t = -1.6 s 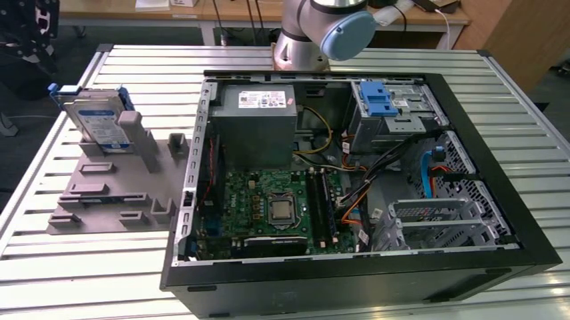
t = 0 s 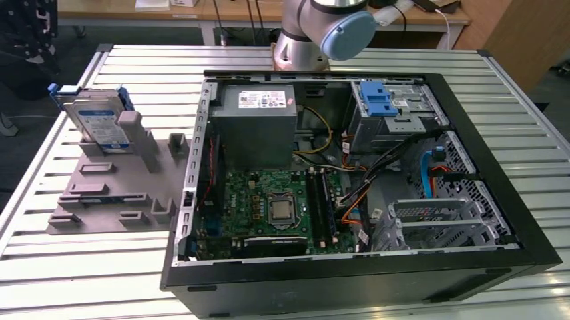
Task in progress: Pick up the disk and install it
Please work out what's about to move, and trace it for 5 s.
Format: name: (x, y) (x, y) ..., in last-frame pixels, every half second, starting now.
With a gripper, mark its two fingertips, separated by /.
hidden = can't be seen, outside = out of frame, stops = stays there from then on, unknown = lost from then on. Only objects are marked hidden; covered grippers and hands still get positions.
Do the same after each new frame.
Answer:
gripper: (55, 73)/(55, 73) (60, 73)/(59, 74) (60, 74)/(60, 74) (60, 74)/(60, 75) (60, 75)/(60, 75) (63, 72)/(57, 78) (67, 69)/(54, 88) (70, 73)/(57, 92) (71, 75)/(59, 95) (71, 77)/(60, 97) (73, 80)/(62, 100)

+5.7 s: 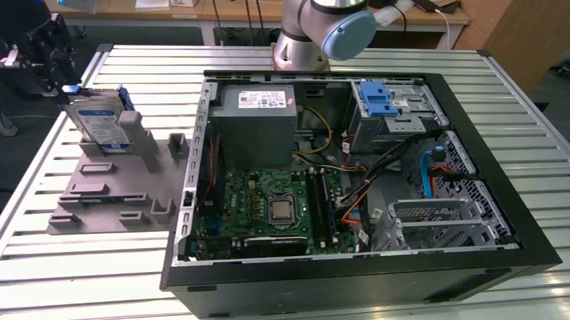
gripper: (75, 84)/(65, 104) (78, 88)/(67, 107) (80, 92)/(70, 111) (81, 94)/(71, 113) (82, 94)/(72, 114) (83, 97)/(73, 116) (84, 98)/(74, 117) (84, 99)/(75, 118) (84, 101)/(76, 118) stops

